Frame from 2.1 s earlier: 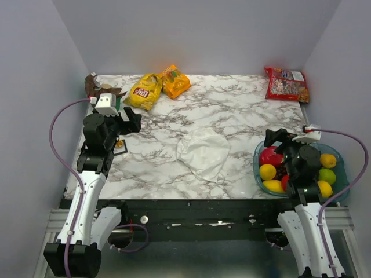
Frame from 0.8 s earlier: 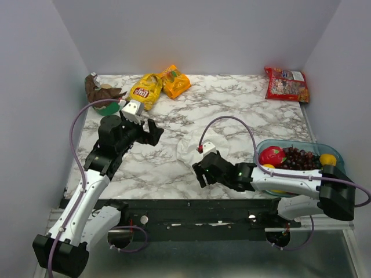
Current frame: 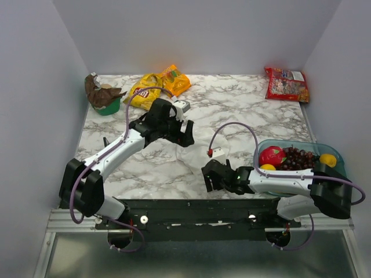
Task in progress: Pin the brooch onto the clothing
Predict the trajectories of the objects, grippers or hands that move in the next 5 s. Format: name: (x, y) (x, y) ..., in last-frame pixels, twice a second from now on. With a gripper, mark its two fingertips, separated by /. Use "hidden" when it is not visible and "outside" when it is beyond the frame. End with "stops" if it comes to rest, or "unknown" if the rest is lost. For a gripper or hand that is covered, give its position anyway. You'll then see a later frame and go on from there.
white camisole top: (203, 153) (203, 153) (203, 153) (203, 153) (204, 156) (206, 167) (206, 172) (203, 167) (196, 158) (190, 149) (186, 148)
robot's left gripper: (180, 135)/(194, 142) (183, 145)/(196, 152) (186, 154)/(192, 157) (190, 156)/(190, 156) (184, 138)/(184, 138) (183, 131)/(195, 138) (195, 164)/(206, 168) (204, 172)/(204, 172) (198, 136)/(198, 136) (171, 103)/(171, 103) (174, 136)/(190, 144)
robot's right gripper: (207, 183)/(221, 178) (206, 184)/(220, 179) (206, 183)/(218, 180) (210, 181)/(212, 181) (216, 175)/(216, 175) (223, 157)/(223, 157) (229, 173)/(229, 173) (230, 172)/(230, 172) (238, 155)/(238, 155) (227, 148)/(227, 148) (212, 160)/(212, 160)

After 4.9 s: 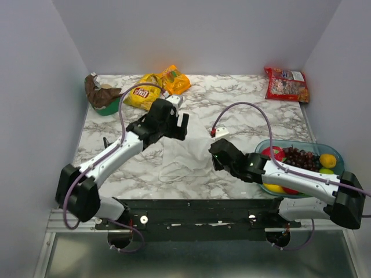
robot's left gripper: (169, 127)/(186, 132) (170, 177)/(182, 182) (172, 179)/(182, 183) (177, 179)/(184, 183) (181, 178)/(187, 181) (183, 177)/(183, 177) (186, 158)/(186, 158) (179, 171)/(185, 174) (181, 172)/(187, 176) (186, 175)/(188, 176) (191, 169)/(191, 169)

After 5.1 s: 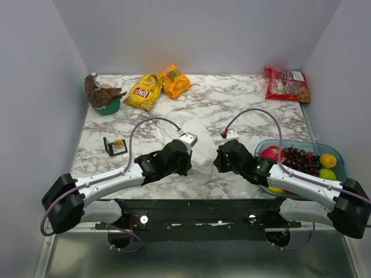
white camisole top: (187, 142) (185, 144) (185, 144) (185, 144) (186, 144) (186, 144) (186, 145) (186, 145) (192, 140) (198, 129) (213, 138)
robot's left gripper: (191, 166)/(191, 166) (175, 165)/(175, 165) (176, 164)/(176, 164) (176, 163)/(176, 163) (175, 163)/(176, 163) (177, 165)/(187, 169) (183, 165)/(190, 171) (185, 170)/(188, 173) (187, 151)/(187, 151) (157, 105)/(157, 105) (169, 99)/(169, 99)
robot's right gripper: (215, 162)/(215, 162) (203, 161)/(210, 159) (207, 172)/(219, 170) (209, 169)/(216, 168) (213, 164)/(213, 164) (214, 165)/(214, 165) (215, 165)/(215, 165) (215, 166)/(215, 166) (220, 156)/(220, 156) (255, 107)/(255, 107) (280, 91)/(280, 91)

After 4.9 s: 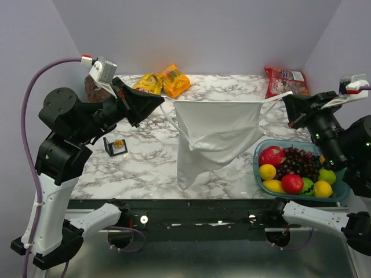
white camisole top: (214, 136) (207, 146) (201, 153) (201, 153) (201, 153) (201, 153) (201, 149) stops
robot's left gripper: (164, 96)/(164, 96) (161, 103)/(169, 98) (165, 131)/(180, 131) (169, 183)/(182, 185) (171, 184)/(181, 186) (177, 185)/(184, 187) (185, 179)/(185, 179) (175, 170)/(175, 170) (171, 167)/(171, 167) (171, 169)/(171, 169) (171, 149)/(171, 149)
robot's right gripper: (282, 92)/(282, 92) (232, 80)/(232, 80) (214, 125)/(230, 123) (222, 135)/(238, 134) (224, 138)/(239, 137) (225, 140)/(239, 139) (225, 143)/(239, 142) (222, 168)/(233, 168) (224, 173)/(233, 174) (224, 173)/(230, 173) (226, 152)/(226, 152)

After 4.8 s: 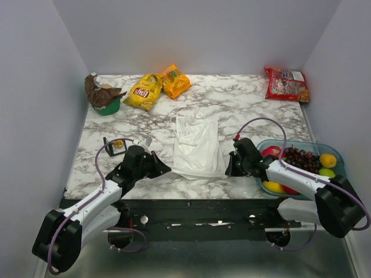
white camisole top: (198, 148) (198, 149) (196, 156) (194, 162) (194, 162) (194, 162) (194, 162) (194, 162) (194, 161) (192, 156) (190, 144)
robot's left gripper: (171, 168)/(171, 168) (163, 100)/(163, 100) (159, 137)/(159, 137) (161, 152)/(161, 152) (159, 150)/(159, 150) (157, 151)/(157, 151) (157, 151)/(157, 151) (157, 151)/(157, 151) (157, 151)/(157, 151) (156, 150)/(156, 150) (133, 118)/(133, 118)
robot's right gripper: (226, 173)/(226, 173) (247, 103)/(247, 103) (233, 148)/(240, 148) (209, 168)/(220, 166) (195, 159)/(200, 157) (194, 164)/(198, 162) (194, 161)/(199, 159) (198, 159)/(203, 157) (199, 160)/(203, 158) (203, 157)/(203, 157) (242, 123)/(242, 123)

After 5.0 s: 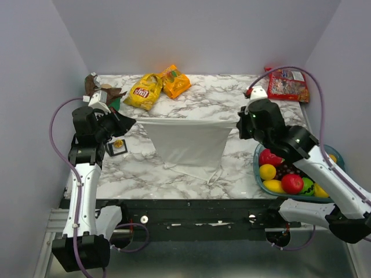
white camisole top: (190, 145) (193, 136) (195, 104) (196, 93) (200, 118) (204, 141) (203, 148) (203, 152) stops
robot's left gripper: (135, 119)/(135, 119) (136, 108)/(136, 108) (147, 78)/(147, 78) (155, 58)/(155, 58) (168, 152)/(168, 152) (161, 159)/(161, 159) (155, 162)/(160, 159) (150, 153)/(160, 148) (176, 152)/(184, 151) (191, 153)/(197, 152) (192, 157)/(196, 156)
robot's right gripper: (239, 124)/(239, 124) (259, 119)/(259, 119) (242, 84)/(242, 84) (244, 69)/(244, 69) (233, 157)/(233, 157) (232, 167)/(232, 167) (232, 187)/(237, 188) (229, 177)/(240, 179) (222, 173)/(230, 173) (222, 180)/(228, 180) (222, 187)/(226, 187)

